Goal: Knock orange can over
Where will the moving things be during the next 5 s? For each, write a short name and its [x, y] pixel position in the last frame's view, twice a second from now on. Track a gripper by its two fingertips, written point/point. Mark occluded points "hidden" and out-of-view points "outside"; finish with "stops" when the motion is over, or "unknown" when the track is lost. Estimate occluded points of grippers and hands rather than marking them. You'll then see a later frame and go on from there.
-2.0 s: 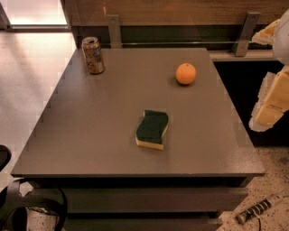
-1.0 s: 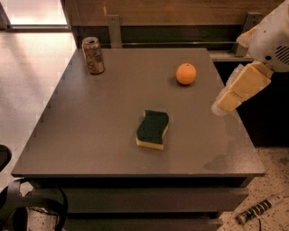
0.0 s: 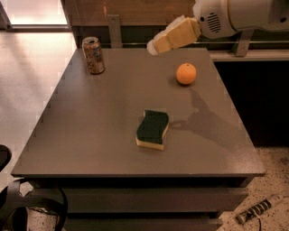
robot gripper: [150, 49]/[195, 2] [150, 42]/[193, 0] [142, 37]/[183, 0] [125, 37]/[166, 2] [110, 37]/[151, 5] [95, 41]/[136, 14] [89, 43]/[130, 18] [86, 47]/[126, 23] [84, 52]/[121, 28] [84, 52]/[112, 34] [84, 53]/[103, 40]

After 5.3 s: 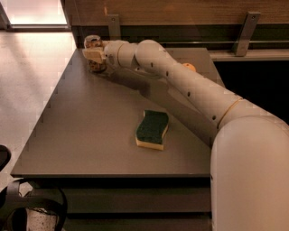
orange can: [95, 54] [94, 54] [93, 54] [98, 50] [104, 46] [104, 48] [103, 54] [102, 60] [100, 67] [99, 68] [98, 69]
robot gripper: [84, 53]/[97, 44] [83, 53]/[96, 44] [82, 53]/[95, 44] [87, 50]/[100, 41] [93, 47]/[105, 37] [92, 50]/[104, 40] [90, 56]/[102, 46] [90, 63]/[101, 53] [89, 73]/[99, 61] [88, 76]/[98, 64] [87, 78]/[97, 65]

